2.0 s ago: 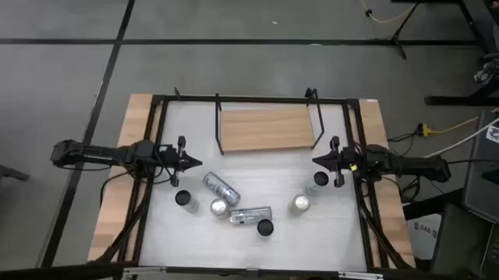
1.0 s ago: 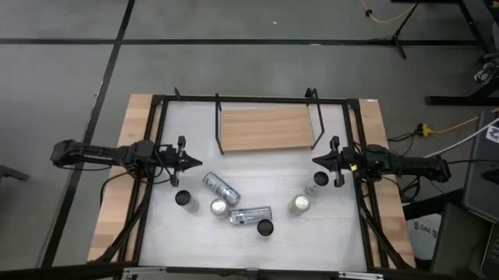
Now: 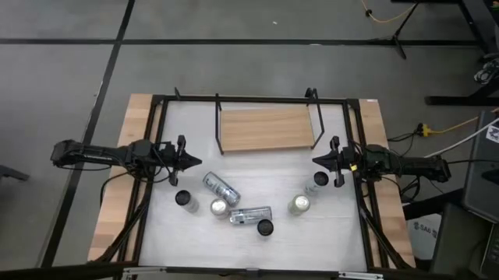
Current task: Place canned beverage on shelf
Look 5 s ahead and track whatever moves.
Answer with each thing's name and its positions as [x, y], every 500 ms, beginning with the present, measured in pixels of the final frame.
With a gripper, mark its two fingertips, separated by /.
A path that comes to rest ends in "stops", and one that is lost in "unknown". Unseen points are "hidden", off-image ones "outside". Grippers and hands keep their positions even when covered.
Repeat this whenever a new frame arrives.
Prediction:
robot's left gripper: [203, 162]/[202, 163] [203, 147]/[203, 156] [199, 136]/[202, 146] [201, 140]/[202, 151] [198, 142]/[193, 158] [198, 159]/[195, 177] [191, 174]/[186, 194] [188, 186]/[183, 205] [187, 189]/[182, 209] stops

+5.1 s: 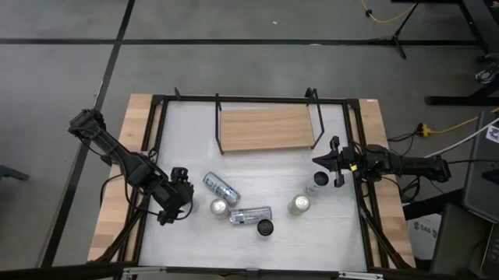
clear bottle with black cap: [186, 201] [186, 201] [186, 201] [194, 197] [211, 181] [234, 142] [241, 129] [236, 131] stops
robot's left gripper: [189, 191]/[184, 211] [190, 193]/[184, 212] [190, 197]/[186, 209] [196, 194]/[191, 207] [211, 168]/[207, 182] [232, 130]/[229, 144] [244, 120]/[241, 132] [235, 128]/[232, 139] stops

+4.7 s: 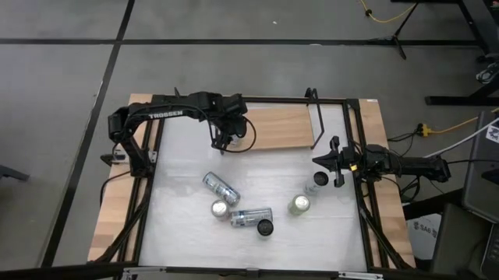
clear bottle with black cap: [233, 133] [233, 133] [233, 133] [233, 132] [232, 131] [232, 130] [232, 129] [232, 129] [232, 129] [234, 129] [232, 120]
robot's left gripper: [237, 126]/[233, 140] [237, 126]/[233, 140] [238, 124]/[232, 141] [235, 118]/[235, 136] [232, 118]/[238, 134] [228, 116]/[239, 129] [227, 118]/[241, 128] [227, 118]/[241, 127] [228, 118]/[240, 126] [231, 119]/[240, 126] [236, 112]/[241, 122]

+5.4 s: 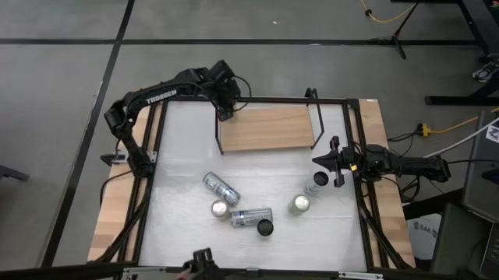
robot's left gripper: [231, 99]/[234, 110] [230, 98]/[233, 108] [230, 98]/[233, 108] [230, 97]/[233, 108] [230, 96]/[234, 109] [236, 84]/[240, 98] [234, 94]/[235, 109] [220, 111]/[222, 127] [217, 125]/[220, 141] [221, 128]/[223, 144] [221, 131]/[223, 147]
robot's right gripper: [312, 160]/[312, 160] [312, 160]/[312, 160] [312, 160]/[312, 160] [312, 160]/[312, 160] [312, 160]/[312, 160] [315, 155]/[315, 153] [331, 155]/[327, 143] [332, 150]/[328, 137] [323, 154]/[323, 142] [313, 167]/[314, 157] [315, 178]/[318, 166]

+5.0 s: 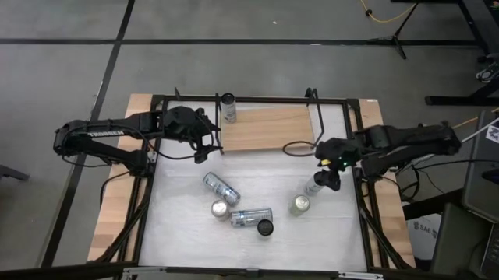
clear bottle with black cap: [316, 184] [316, 184] [316, 184] [316, 184] [316, 184] [316, 184] [314, 182] [303, 176] [282, 151] [267, 132] [266, 131]
robot's right gripper: [315, 178]/[318, 166] [316, 180]/[318, 168] [316, 184]/[320, 167] [316, 186]/[320, 170] [314, 187]/[319, 171] [314, 188]/[318, 171] [313, 188]/[316, 177] [304, 182]/[306, 170] [281, 152]/[280, 139] [269, 137]/[266, 124] [268, 139]/[266, 127]

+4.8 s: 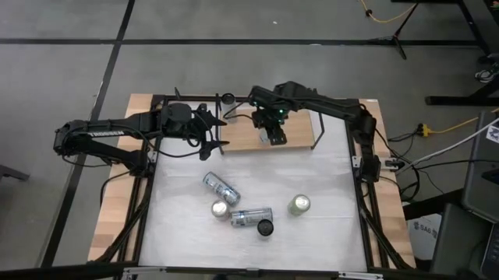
robot's left gripper: [227, 125]/[229, 142] [227, 125]/[229, 142] [227, 125]/[229, 142] [227, 125]/[229, 142] [227, 125]/[229, 142] [233, 119]/[235, 136] [259, 114]/[263, 130] [271, 114]/[276, 129] [264, 113]/[271, 128] [264, 114]/[271, 129] [265, 122]/[272, 135]
robot's right gripper: [269, 138]/[266, 126] [269, 139]/[266, 127] [269, 139]/[266, 125] [266, 136]/[263, 121] [267, 134]/[264, 119] [279, 128]/[276, 112] [298, 128]/[297, 110] [301, 137]/[302, 120] [299, 140]/[300, 124] stops

